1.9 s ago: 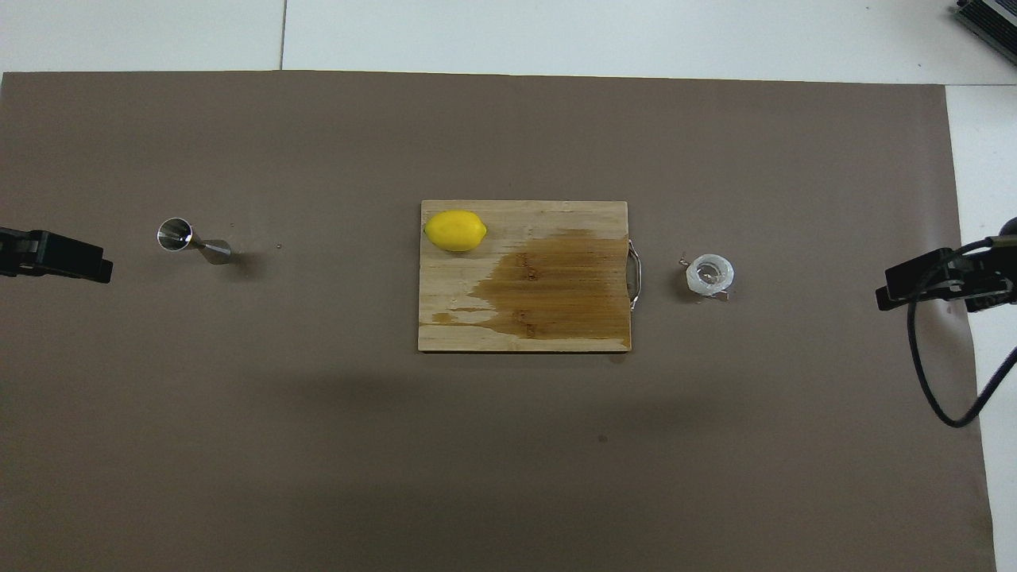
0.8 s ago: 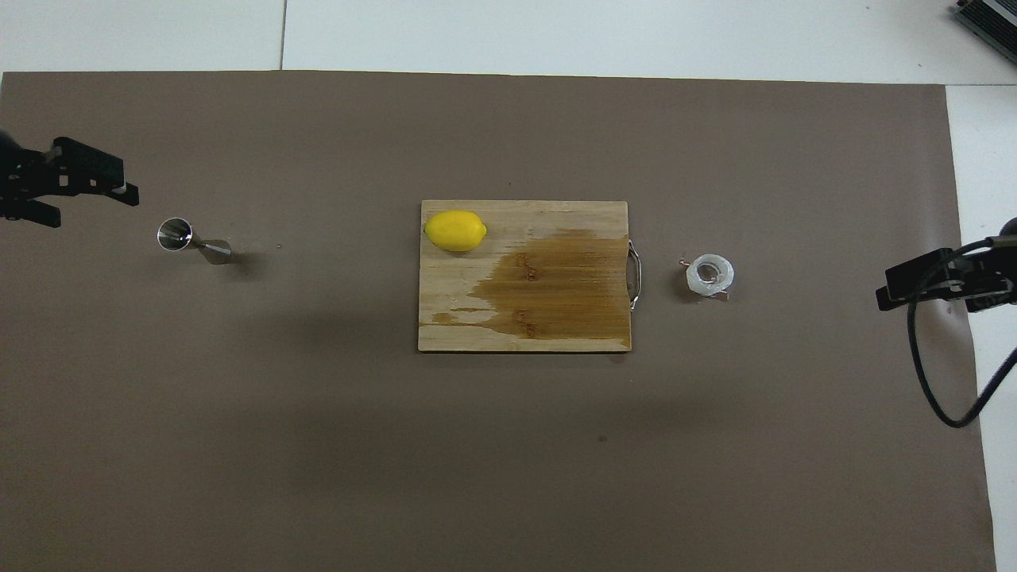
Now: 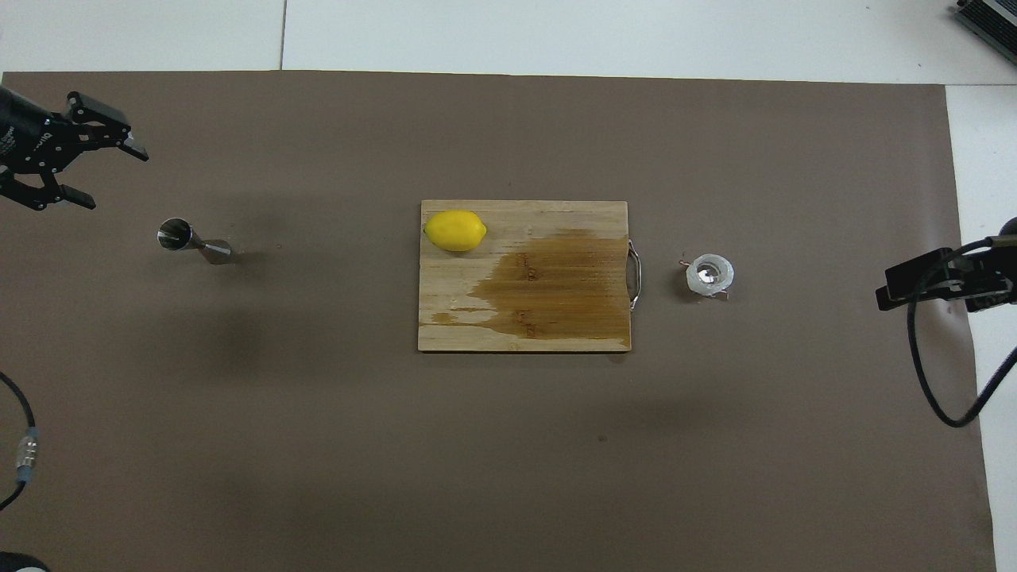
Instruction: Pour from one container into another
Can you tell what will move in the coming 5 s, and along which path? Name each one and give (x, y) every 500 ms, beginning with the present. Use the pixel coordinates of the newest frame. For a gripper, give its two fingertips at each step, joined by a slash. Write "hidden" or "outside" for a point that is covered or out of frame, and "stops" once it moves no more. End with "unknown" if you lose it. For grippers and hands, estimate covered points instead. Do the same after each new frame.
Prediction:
steel jigger: (192, 243) (192, 243) (192, 243) (192, 243) (192, 243) (192, 243) (193, 243) (195, 245) (200, 244) (215, 235) (273, 232)
robot's left gripper: (139, 155)/(90, 200) (141, 142)/(111, 199) (148, 160)/(131, 217) (143, 200)/(144, 257) (173, 213)/(184, 269) (188, 220)/(204, 274) (197, 239)/(212, 277) (199, 236)/(212, 267) (203, 239)/(209, 251) (212, 228)/(217, 241) (278, 219)/(281, 233)

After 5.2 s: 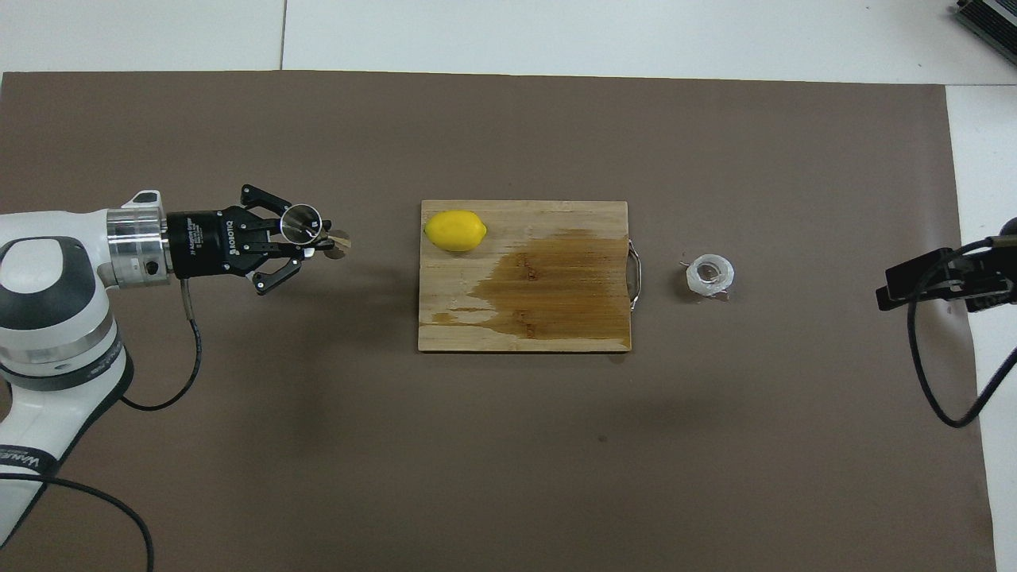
steel jigger: (315, 232) (423, 247) (471, 272) (512, 293) (527, 293) (536, 288) stops
robot's left gripper: (329, 225)/(332, 240) (439, 240)/(441, 256) (508, 277)/(508, 293) (522, 288)/(523, 303) (531, 286)/(532, 300) (542, 277)/(544, 291) (547, 275)/(548, 289) (544, 279)/(545, 293) (539, 266)/(543, 306) (531, 257)/(534, 315) (514, 257)/(507, 317)

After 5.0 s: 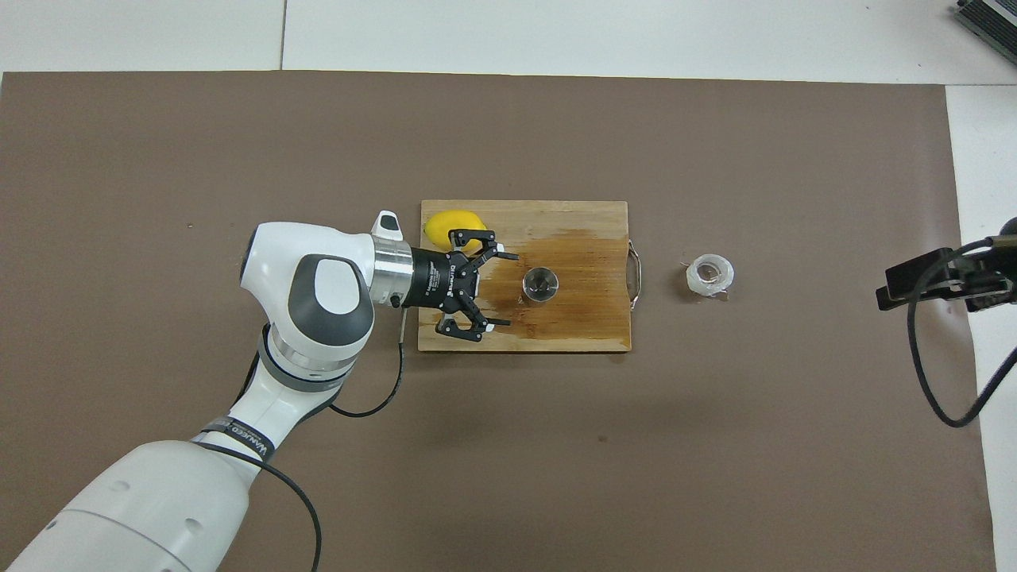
small clear glass: (709, 275) (709, 275) (709, 275) (709, 275) (709, 275) (709, 275) (709, 275) (709, 275) (690, 261) (635, 233) (593, 236)
robot's left gripper: (513, 257)/(506, 316) (483, 255)/(458, 315) (442, 270)/(396, 318) (393, 261)/(332, 300) (325, 257)/(254, 282) (211, 266)/(127, 267) (114, 265)/(27, 256) (70, 254)/outside (78, 256)/outside (77, 255)/outside (85, 259)/outside
robot's right gripper: (967, 301)/(884, 300) (967, 301)/(884, 300) (967, 302)/(883, 300) (950, 284)/(875, 301) (894, 265)/(859, 314) (809, 241)/(798, 293) (725, 244)/(723, 296) (701, 247)/(697, 299) (681, 253)/(678, 281) (633, 218)/(626, 247) (592, 227)/(583, 257)

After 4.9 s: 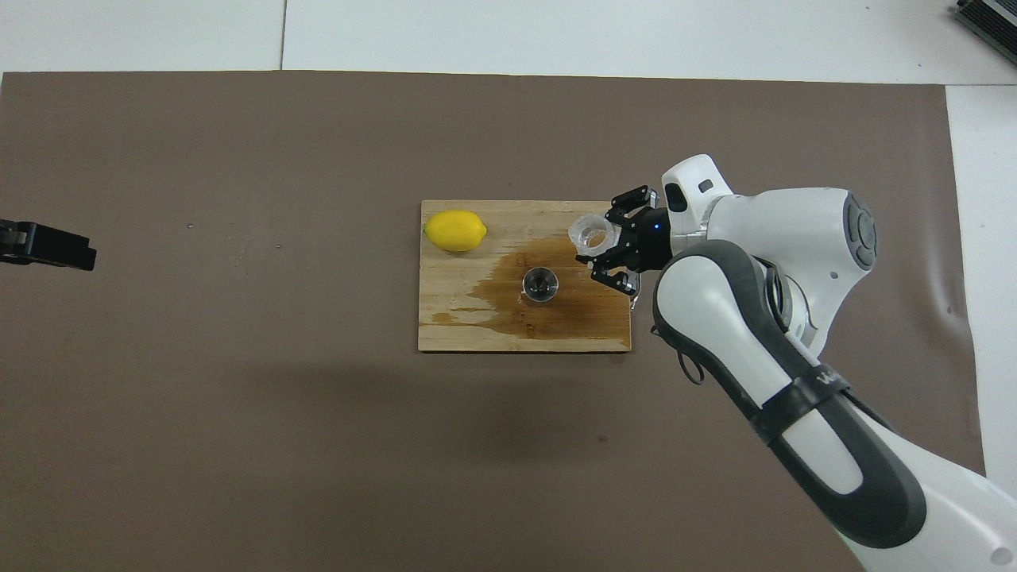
small clear glass: (593, 235) (584, 248) (569, 265) (567, 272) hidden hidden hidden hidden (584, 258) (650, 244) (700, 263)
robot's right gripper: (590, 226)/(581, 257) (593, 232)/(588, 265) (580, 241)/(583, 275) (583, 238)/(590, 271) (577, 240)/(587, 272) (571, 244)/(582, 275) (572, 245)/(583, 277) (564, 251)/(571, 284) (579, 240)/(580, 275) (652, 225)/(649, 258) (692, 249)/(688, 279)

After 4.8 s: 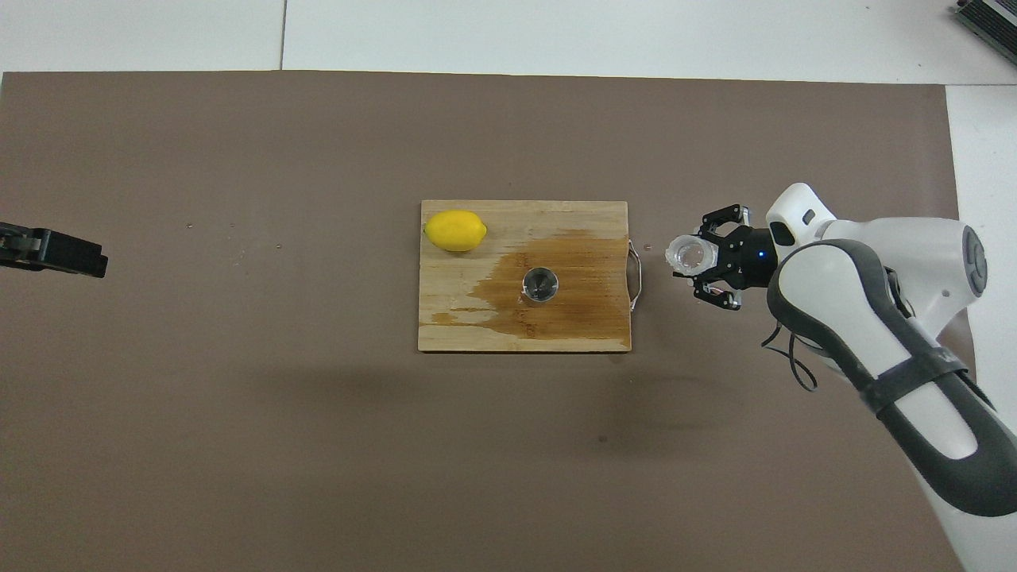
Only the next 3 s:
small clear glass: (691, 256) (711, 273) stops
robot's right gripper: (679, 240)/(675, 271) (696, 259)/(693, 287) (715, 240)/(709, 294) (744, 248)/(730, 304) (785, 254)/(750, 299) (826, 291)/(763, 308) (871, 287)/(797, 286)

